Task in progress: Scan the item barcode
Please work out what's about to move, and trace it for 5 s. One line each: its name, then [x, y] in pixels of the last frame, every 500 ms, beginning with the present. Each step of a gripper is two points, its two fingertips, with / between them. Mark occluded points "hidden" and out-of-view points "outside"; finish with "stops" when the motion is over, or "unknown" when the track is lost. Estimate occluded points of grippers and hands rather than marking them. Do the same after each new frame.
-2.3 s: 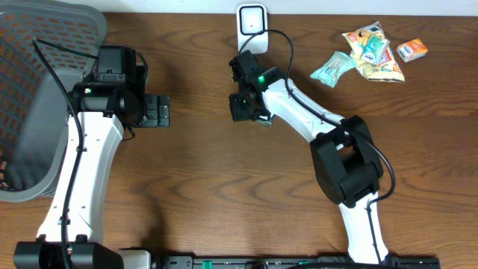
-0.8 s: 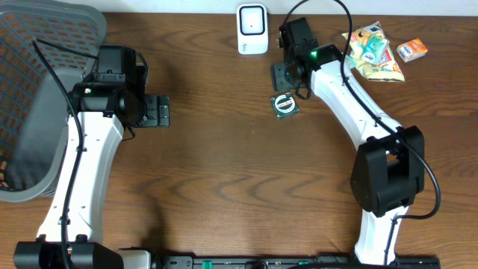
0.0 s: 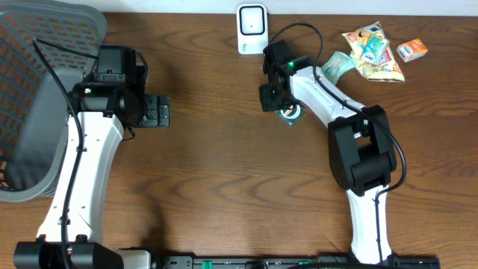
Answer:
small dark green box with round white label: [290, 112] [308, 117] [308, 117] [308, 117] [308, 117] [307, 118] [299, 118] [284, 112] [265, 97] [253, 87] [253, 87]
robot's right gripper: [271, 107]/[271, 107] [296, 119]/[296, 119] [286, 96]/[318, 90] [302, 111]/[332, 102] [295, 127]/[320, 117] [298, 126]/[316, 119] [298, 125]/[313, 119] [272, 112]/[284, 109] [251, 95]/[255, 91] stops

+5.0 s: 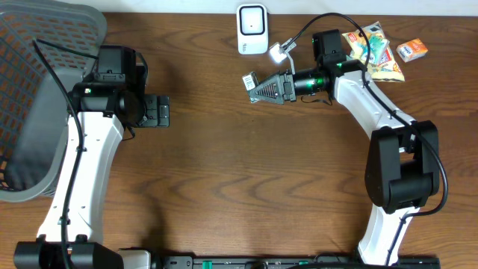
small dark green box with round white label: [253, 87] [253, 87] [263, 107] [269, 119] [270, 120] hidden hidden hidden [270, 120] hidden hidden
robot's right gripper: [250, 93]/[253, 90] [250, 93]/[254, 89] [263, 115]/[278, 108] [274, 122]/[290, 112] [274, 118]/[276, 117] [254, 128]/[254, 128] [263, 132]/[264, 131] [265, 129]/[265, 129] [254, 130]/[254, 130] [277, 128]/[277, 128] [286, 105]/[290, 104]

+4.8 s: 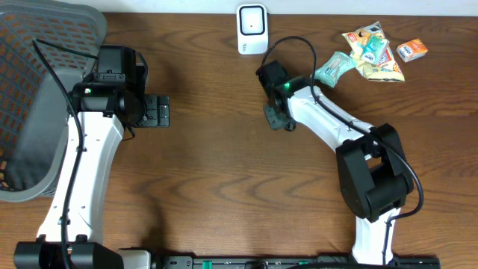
robot's right gripper: [286, 116]/[287, 115] [270, 106]/[294, 98] [276, 97]/[301, 98] [270, 103]/[295, 104] [272, 109]/[294, 109] [274, 105]/[290, 104] [257, 39]/[274, 37] outside outside [246, 2]/outside [273, 2]/[290, 1]

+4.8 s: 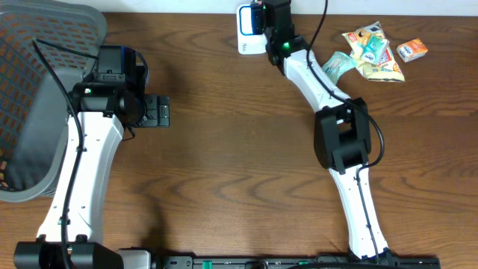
robot's right gripper: [257, 2]/[273, 0] outside [354, 19]/[389, 24] [337, 15]/[376, 16] [288, 34]/[332, 25] [292, 48]/[340, 37] [300, 100]/[343, 90] [286, 139]/[321, 127] [279, 146]/[313, 133] [281, 144]/[314, 131] [317, 150]/[354, 141]

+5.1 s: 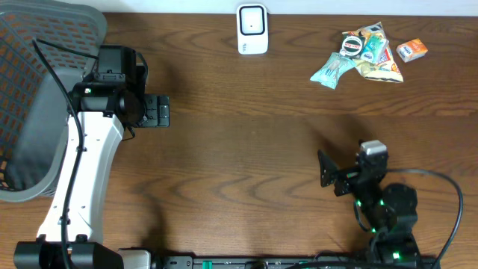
robot's left gripper: [121, 113]/[161, 115] [121, 113]/[161, 115] [121, 113]/[161, 115] [121, 113]/[161, 115] [121, 113]/[161, 115] [121, 113]/[161, 115] [121, 113]/[161, 115] [121, 114]/[161, 115] [129, 119]/[167, 119] [140, 143]/[176, 146] [140, 154]/[176, 159]
robot's right gripper: [320, 152]/[357, 143] [329, 156]/[367, 148] [348, 153]/[388, 152] [353, 152]/[393, 153] [339, 155]/[378, 150] stops

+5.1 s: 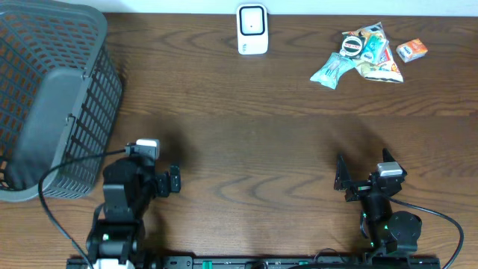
robot's left gripper: [139, 155]/[176, 160] [137, 156]/[175, 161] [134, 151]/[173, 155] [130, 152]/[169, 153] [125, 153]/[164, 152] stops

